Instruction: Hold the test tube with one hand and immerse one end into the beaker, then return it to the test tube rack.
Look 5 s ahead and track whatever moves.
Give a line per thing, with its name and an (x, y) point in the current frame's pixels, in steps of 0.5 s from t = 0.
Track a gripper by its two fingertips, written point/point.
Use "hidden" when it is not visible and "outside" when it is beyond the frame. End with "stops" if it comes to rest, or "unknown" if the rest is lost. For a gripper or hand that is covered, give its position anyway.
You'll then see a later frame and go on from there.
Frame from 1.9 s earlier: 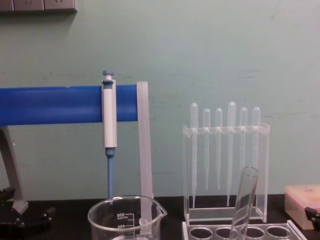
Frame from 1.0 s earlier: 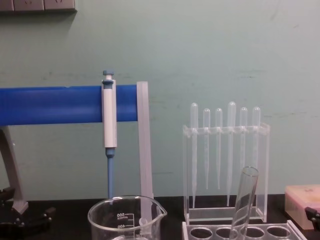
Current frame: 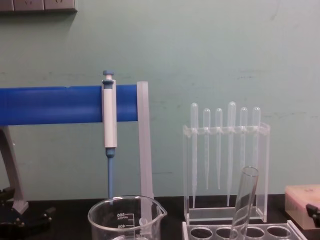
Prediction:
glass test tube: (238, 230) (238, 230) (238, 230) (238, 230) (238, 230) (238, 230) (238, 230) (238, 230) (239, 229) (240, 219) (239, 196)
robot's right gripper: (312, 209)/outside (319, 179)/outside outside outside/(311, 207) (261, 231)/(265, 188) (235, 215)/(244, 178) (234, 216)/(242, 180) (235, 206)/(240, 186) (239, 200)/(241, 191) (239, 194)/(241, 185) (235, 159)/(237, 151)

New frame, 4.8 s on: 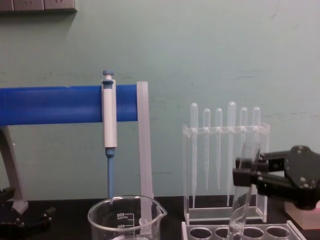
glass test tube: (241, 209) (236, 178) (220, 153) (196, 133) (176, 136) (158, 154) (141, 172) (138, 193) (138, 215) (141, 218) (139, 214)
robot's right gripper: (237, 175)/(239, 167) (232, 138)/(234, 131) (221, 117)/(223, 112) (195, 95)/(198, 90) (160, 87)/(163, 83) (130, 99)/(134, 95) (130, 135)/(134, 129) (133, 165)/(137, 158) (131, 184)/(135, 177) (134, 187)/(137, 180) (132, 182)/(136, 174)

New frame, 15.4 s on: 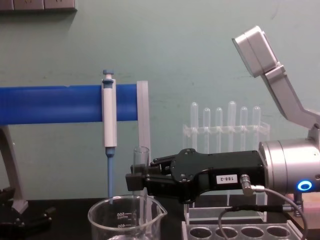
glass test tube: (138, 214) (138, 214) (136, 203) (136, 173) (137, 134) (161, 107) (198, 103) (230, 124) (242, 148) (248, 166) (246, 179)
robot's right gripper: (131, 182)/(134, 174) (131, 182)/(134, 174) (131, 171)/(134, 164) (126, 136)/(130, 131) (131, 98)/(135, 95) (152, 63)/(155, 61) (196, 65)/(199, 63) (230, 88)/(232, 85) (241, 111)/(242, 107) (246, 133)/(247, 128) (243, 144)/(245, 139)

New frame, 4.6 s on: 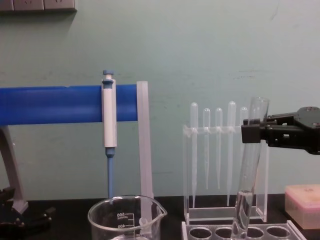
glass test tube: (249, 170) (245, 182) (242, 194) (239, 206) (238, 215) (238, 220) (237, 223) (236, 227) (235, 230) stops
robot's right gripper: (246, 135)/(247, 130) (242, 145)/(243, 140) (236, 162)/(238, 156) (234, 174)/(236, 167) (233, 185)/(234, 178) (233, 190)/(235, 183) (231, 191)/(234, 180) (229, 190)/(235, 165) (232, 133)/(243, 110) (268, 143)/(299, 133) (279, 162)/(316, 153)

